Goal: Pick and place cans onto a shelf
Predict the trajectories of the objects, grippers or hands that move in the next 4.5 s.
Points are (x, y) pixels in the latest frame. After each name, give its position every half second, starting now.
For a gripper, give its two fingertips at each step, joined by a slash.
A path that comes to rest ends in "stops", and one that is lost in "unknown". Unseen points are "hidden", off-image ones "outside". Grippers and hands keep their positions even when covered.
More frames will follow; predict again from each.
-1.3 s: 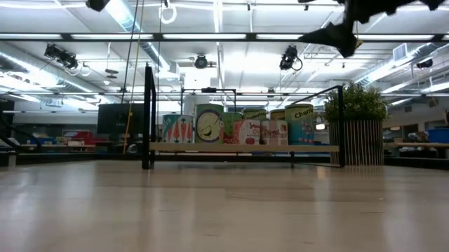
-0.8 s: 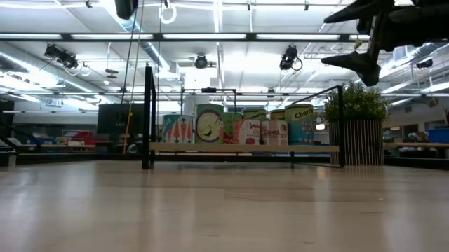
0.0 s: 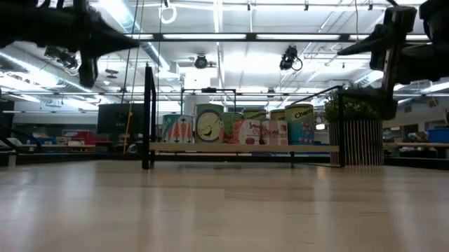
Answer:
robot's left gripper: (140, 37)/(140, 37) (129, 73)/(129, 72) (119, 106)/(119, 106) stops
robot's right gripper: (335, 56)/(333, 93) (339, 62)/(338, 93) (355, 79)/(341, 97) (357, 82)/(339, 92) stops

